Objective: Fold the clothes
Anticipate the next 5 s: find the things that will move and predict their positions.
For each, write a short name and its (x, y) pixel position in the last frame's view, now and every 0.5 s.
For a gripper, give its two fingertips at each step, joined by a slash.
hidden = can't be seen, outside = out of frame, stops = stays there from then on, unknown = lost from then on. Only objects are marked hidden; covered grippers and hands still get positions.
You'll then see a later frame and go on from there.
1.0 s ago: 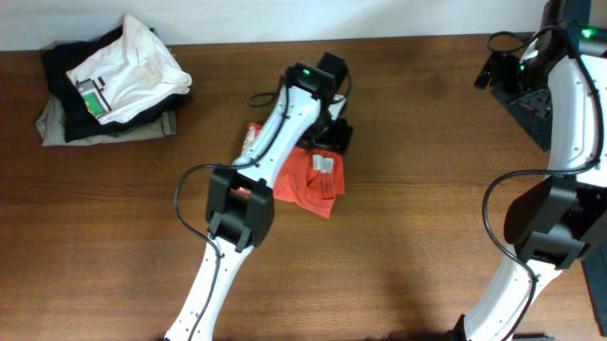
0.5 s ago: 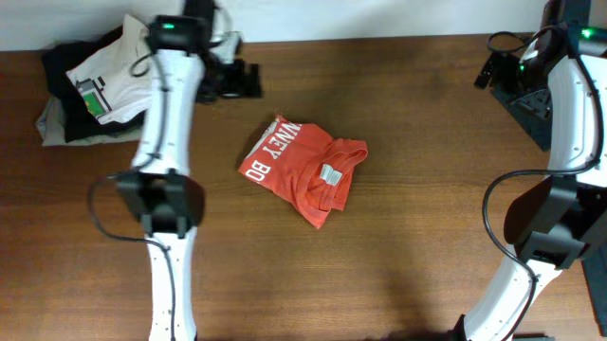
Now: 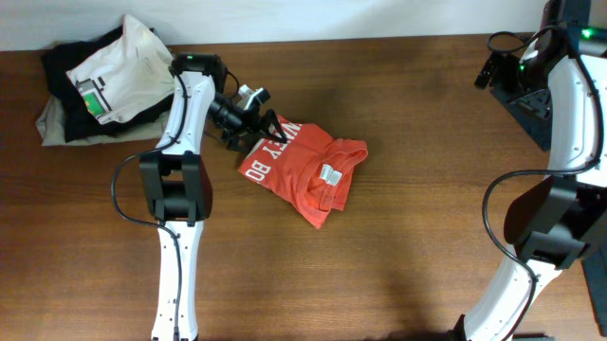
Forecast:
red folded T-shirt with white lettering: (303, 168) (278, 130) (199, 45) (138, 45) (118, 68) stops
robot's left gripper: (262, 148)/(287, 138) (258, 125)/(259, 125) (188, 38)/(189, 37) (103, 45)/(103, 45) (40, 88)/(75, 60) (77, 73)/(77, 73) (114, 10)/(114, 10) (101, 26)/(131, 10) (155, 65)/(209, 57) (201, 126)/(256, 139) (136, 203)/(194, 202)

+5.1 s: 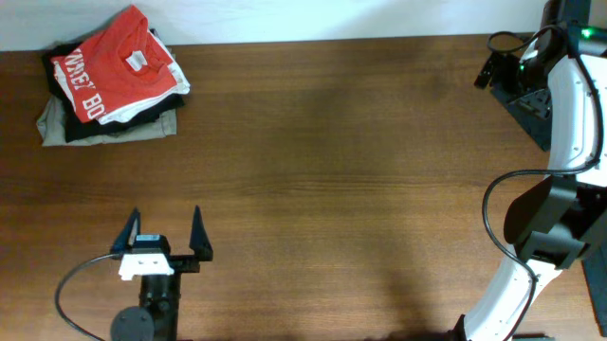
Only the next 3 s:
robot's left gripper: (138, 209)/(194, 207) (150, 218)/(202, 216) stops
robot's right gripper: (479, 86)/(520, 108) (479, 86)/(520, 108) (479, 84)/(520, 106) (554, 126)/outside (441, 203)/(492, 205) (422, 206)/(468, 204) (421, 207)/(468, 204)

